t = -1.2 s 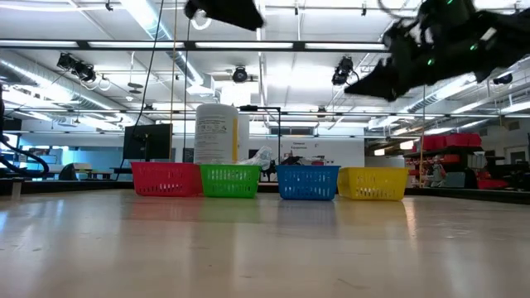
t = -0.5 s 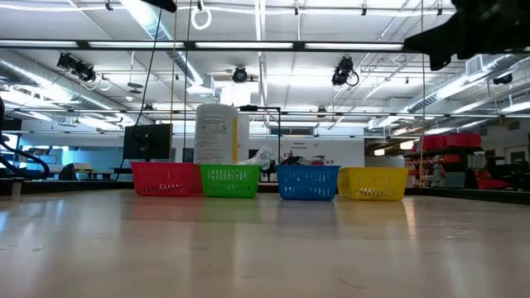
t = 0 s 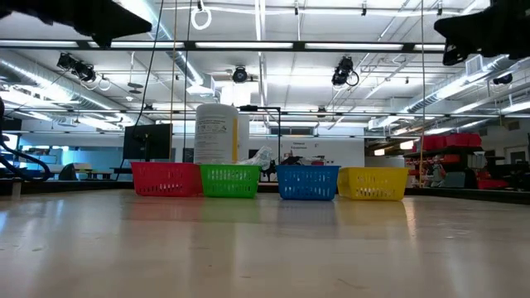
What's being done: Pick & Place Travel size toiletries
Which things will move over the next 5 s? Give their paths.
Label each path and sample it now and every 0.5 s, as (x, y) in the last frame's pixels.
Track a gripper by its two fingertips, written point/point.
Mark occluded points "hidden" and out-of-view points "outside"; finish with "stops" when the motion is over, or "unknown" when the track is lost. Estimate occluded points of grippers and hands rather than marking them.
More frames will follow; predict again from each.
robot's left gripper: (154, 30)/(154, 29) (130, 34)/(130, 34) (123, 31)/(123, 31) (125, 35)/(122, 33) stops
robot's right gripper: (435, 26)/(435, 26) (444, 39)/(444, 39) (436, 47)/(436, 47) stops

